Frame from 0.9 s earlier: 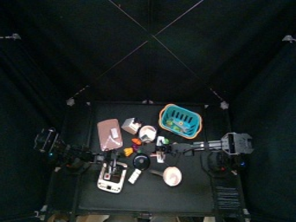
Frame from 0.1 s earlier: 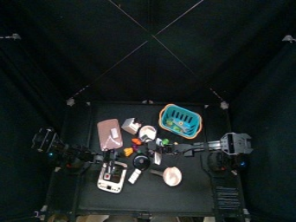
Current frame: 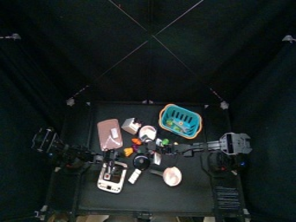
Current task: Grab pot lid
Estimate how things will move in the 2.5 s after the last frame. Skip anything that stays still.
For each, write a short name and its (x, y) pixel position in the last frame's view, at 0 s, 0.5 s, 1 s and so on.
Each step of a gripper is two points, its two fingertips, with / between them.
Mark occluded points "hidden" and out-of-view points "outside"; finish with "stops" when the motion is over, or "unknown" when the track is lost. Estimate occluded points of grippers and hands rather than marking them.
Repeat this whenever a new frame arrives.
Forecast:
robot's right gripper: (144, 156)/(145, 150) (142, 162)/(143, 153) (141, 167)/(142, 157) stops

